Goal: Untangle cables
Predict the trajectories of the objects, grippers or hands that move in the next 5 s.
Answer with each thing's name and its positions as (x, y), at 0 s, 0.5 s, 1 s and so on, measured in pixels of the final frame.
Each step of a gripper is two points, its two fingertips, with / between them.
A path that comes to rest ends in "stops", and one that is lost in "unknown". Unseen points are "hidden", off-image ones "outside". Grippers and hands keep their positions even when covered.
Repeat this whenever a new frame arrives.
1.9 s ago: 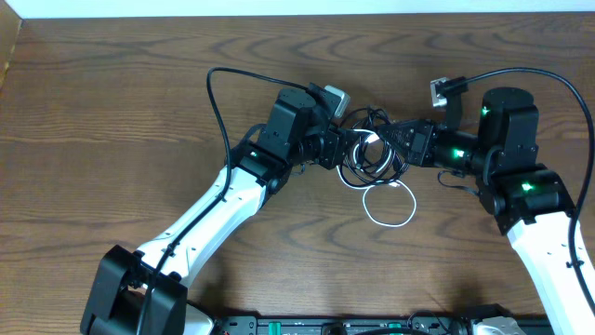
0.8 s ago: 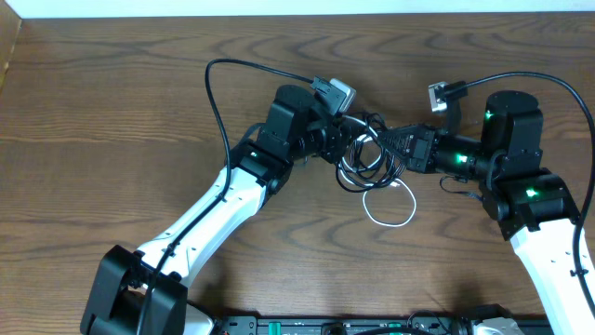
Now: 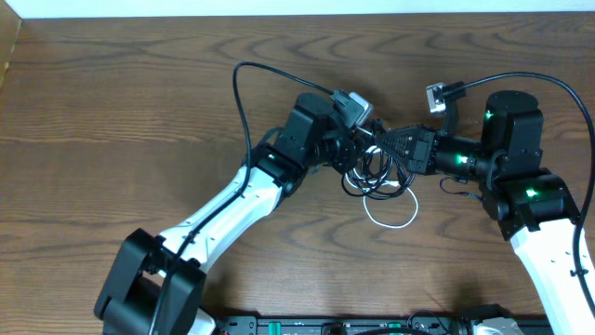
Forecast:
white cable: (382, 181) (374, 179) (355, 170) (324, 173) (306, 180) (302, 178) (300, 163) (310, 163) (320, 163) (325, 151) (297, 140)
black cable bundle: (377, 167) (364, 156) (347, 142) (339, 148) (335, 151) (335, 150) (335, 150) (342, 152) (349, 154) (366, 137) (306, 134)
robot's left gripper: (357, 126)/(374, 141) (356, 131)/(357, 132) (320, 122)/(321, 122) (309, 115)/(311, 117) (294, 126)/(296, 128) (301, 116)/(303, 118) (329, 89)/(330, 90) (343, 99)/(344, 101) (343, 100)/(344, 101) (296, 109)/(298, 110) (213, 107)/(214, 107)
robot's right gripper: (377, 139)/(377, 139) (378, 139)/(378, 139) (398, 133)/(398, 133) (439, 148)/(439, 148) (455, 164)/(455, 164) (441, 138)/(464, 148) (406, 120)/(419, 120) (379, 111)/(390, 116) (353, 131)/(353, 131) (386, 106)/(386, 106) (495, 104)/(495, 104)

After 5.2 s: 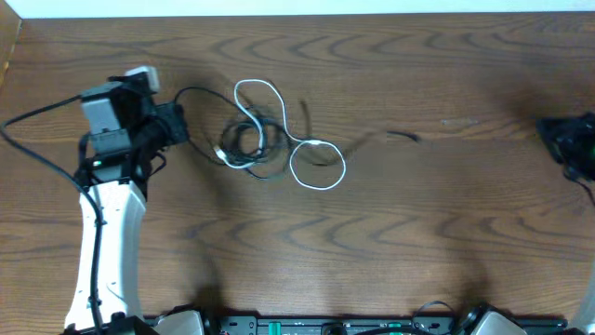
white cable: (278, 139) (268, 132) (303, 140) (338, 147) (342, 145) (342, 157) (334, 167) (325, 175) (321, 179) (320, 181) (314, 184)
black cable bundle: (258, 140) (258, 135) (297, 145) (337, 154) (335, 154) (337, 165) (327, 177) (313, 188) (308, 192) (306, 195) (297, 200)
robot's left gripper: (179, 107)/(181, 107) (211, 102)/(212, 102) (308, 98)/(309, 98) (324, 98)/(325, 99) (325, 102)/(327, 103) (328, 117)/(329, 118) (329, 118)/(330, 120) (329, 119)/(330, 120) (329, 113)/(331, 115) (329, 106)/(330, 107) (335, 108)/(336, 109)
robot's right gripper: (539, 120)/(539, 120) (522, 126)/(528, 134) (449, 132)/(465, 138) (409, 142)/(427, 145) (370, 127)/(387, 129) (347, 90)/(359, 96) (311, 131)/(323, 136) (301, 148)/(318, 149) (307, 155)/(325, 155) (303, 162)/(320, 157) (299, 171)/(313, 163)

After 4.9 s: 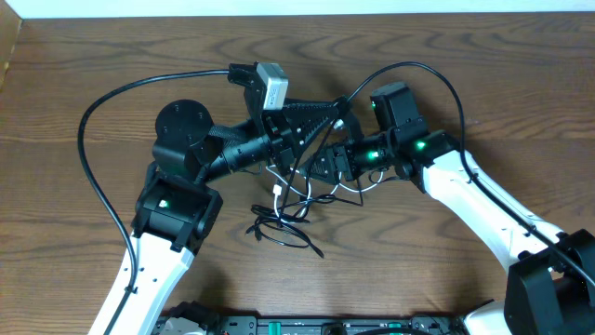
white cable: (314, 184) (316, 183) (329, 175) (366, 131) (454, 106) (468, 116) (447, 133) (433, 134) (419, 131) (414, 130) (414, 130)
black cable bundle: (297, 201) (295, 196) (305, 183) (343, 152) (422, 156) (430, 156) (415, 156) (412, 161) (413, 168) stops
robot's left gripper: (334, 108)/(335, 110) (336, 100)/(337, 102) (332, 106)/(333, 107) (307, 102)/(311, 103) (247, 96)/(255, 96) (256, 102)/(266, 102) (303, 113)/(313, 118) (339, 133)/(350, 140) (342, 132)/(353, 140) (300, 120)/(316, 124) (299, 125)/(315, 129)
robot's right gripper: (300, 171)/(315, 163) (292, 170)/(304, 166) (308, 147)/(308, 147) (400, 95)/(400, 95) (481, 82)/(481, 82) (464, 103)/(464, 103) (466, 79)/(466, 79) (513, 63)/(513, 63) (460, 96)/(485, 96) (409, 121)/(439, 114) (391, 141)/(417, 131)

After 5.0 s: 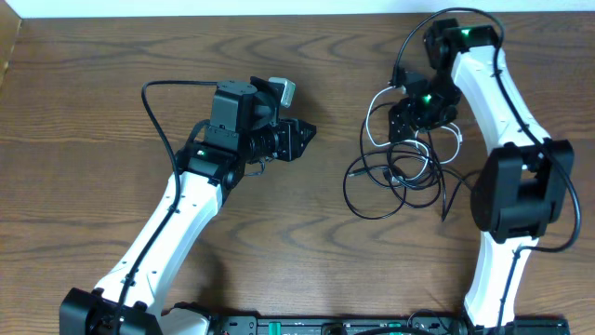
white cable: (414, 130) (414, 130) (414, 128) (416, 119) (417, 109) (429, 93) (474, 94) (559, 168) (550, 136) (512, 135) (490, 151)
black cable bundle: (413, 170) (412, 171) (411, 171) (407, 168) (402, 166) (395, 163) (404, 155) (411, 161) stops
robot's left gripper: (299, 125)/(315, 129) (298, 127)/(314, 131) (298, 129)/(314, 132) (297, 133)/(313, 136) (297, 134)/(313, 137) (297, 134)/(313, 138) (297, 135)/(313, 138) (296, 138)/(312, 141) stops
robot's right gripper: (391, 141)/(417, 131) (382, 145)/(405, 135) (389, 147)/(389, 147) (374, 148)/(374, 148) (389, 76)/(389, 76) (468, 42)/(468, 42) (577, 23)/(577, 23) outside outside (506, 13)/(506, 13) (591, 36)/(591, 36)

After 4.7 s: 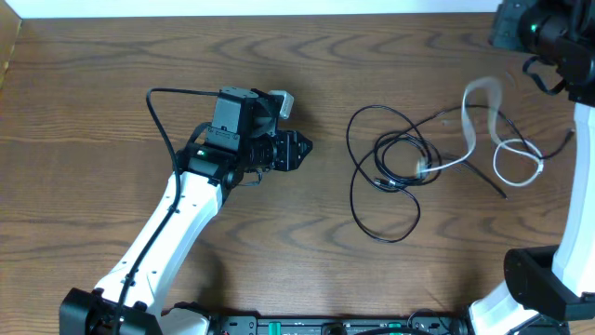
white cable: (489, 143) (490, 156) (491, 170) (492, 176) (494, 149) (497, 88) (561, 147) (582, 204) hidden hidden hidden
robot's right gripper: (518, 14)/(518, 14) outside (519, 111)/(540, 120) (463, 163)/(482, 169) (456, 155)/(456, 155) (554, 85)/(554, 85) outside outside outside outside outside

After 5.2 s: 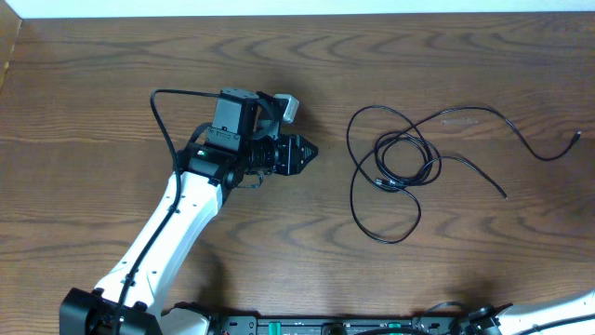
black cable bundle: (414, 162) (414, 162) (414, 162) (414, 162) (414, 162) (414, 162) (414, 162) (407, 159) (398, 156) (391, 143) (389, 138)
robot's left gripper: (301, 147)/(317, 150) (305, 149)/(320, 153) (294, 139)/(312, 143) (252, 127)/(272, 124) (246, 127)/(267, 127) (259, 124)/(279, 131) (263, 129)/(283, 136) (263, 132)/(283, 139) (264, 142)/(284, 149) (293, 138)/(309, 148) (337, 149)/(346, 172)
robot's right gripper: outside outside outside (421, 106)/(471, 105) (381, 136)/(425, 125) (375, 156)/(399, 150) (364, 165)/(384, 159) (373, 167)/(373, 167) (370, 131)/(370, 131) (396, 83)/(396, 83) (395, 89)/(395, 89)

